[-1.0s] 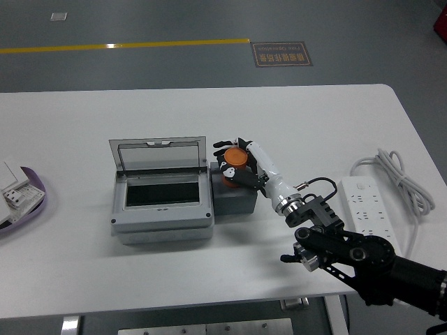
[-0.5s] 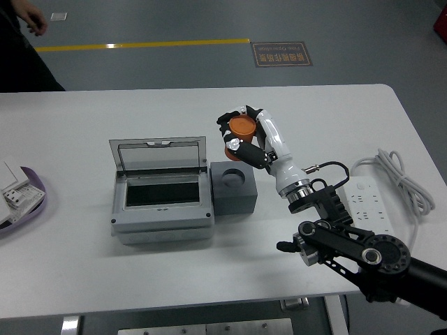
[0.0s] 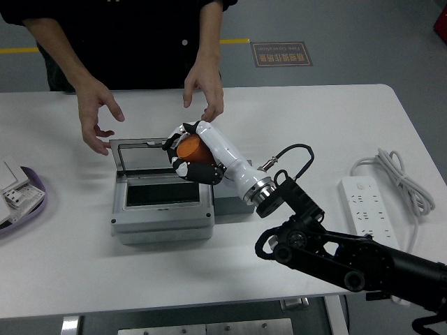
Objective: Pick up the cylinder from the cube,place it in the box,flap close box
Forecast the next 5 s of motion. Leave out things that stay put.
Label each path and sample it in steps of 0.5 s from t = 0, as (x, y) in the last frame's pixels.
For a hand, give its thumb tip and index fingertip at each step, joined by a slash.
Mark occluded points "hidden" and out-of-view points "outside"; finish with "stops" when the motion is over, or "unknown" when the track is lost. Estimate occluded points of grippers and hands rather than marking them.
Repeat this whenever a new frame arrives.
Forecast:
orange cylinder: (200, 154) (203, 174) (182, 192) (176, 189) (177, 191) (162, 193) (156, 193) stops
transparent hinged box lid: (159, 155) (159, 155) (159, 155) (159, 155) (159, 155) (159, 155) (159, 156) (159, 157) (162, 189) stops
white and black robot hand: (170, 151)/(163, 147) (177, 177)/(172, 170) (154, 196)/(147, 188) (148, 198)/(137, 179) (150, 198)/(141, 179) (136, 203)/(138, 174) (135, 161)/(143, 126) (160, 158)/(168, 131) (147, 205)/(149, 172) (188, 155)/(189, 131) (260, 107)/(263, 90)
human hand on the left: (122, 119)/(106, 154) (134, 141)/(114, 179) (136, 140)/(115, 176) (137, 140)/(115, 176) (138, 139)/(115, 175) (138, 139)/(115, 175) (139, 142)/(115, 176) (140, 142)/(115, 177) (142, 151)/(115, 186) outside outside
human hand on the right: (186, 106)/(205, 119) (189, 137)/(212, 158) (191, 137)/(209, 167) (194, 137)/(209, 167) (195, 137)/(209, 167) (195, 137)/(209, 167) (193, 137)/(210, 165) (193, 138)/(213, 161) (193, 147)/(217, 171) (139, 98)/(151, 109) (4, 84)/(13, 91)

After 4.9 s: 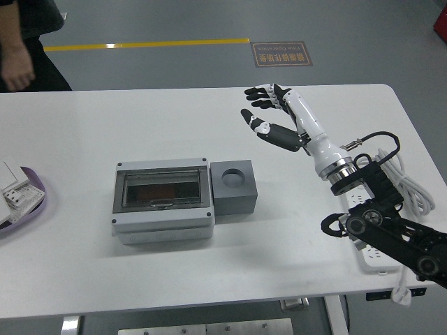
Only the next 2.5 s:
white and black robot hand: (242, 110)/(244, 92) (333, 95)/(337, 82) (354, 97)/(359, 86) (339, 98)/(343, 87) (323, 102)/(327, 91) (309, 110)/(312, 98)

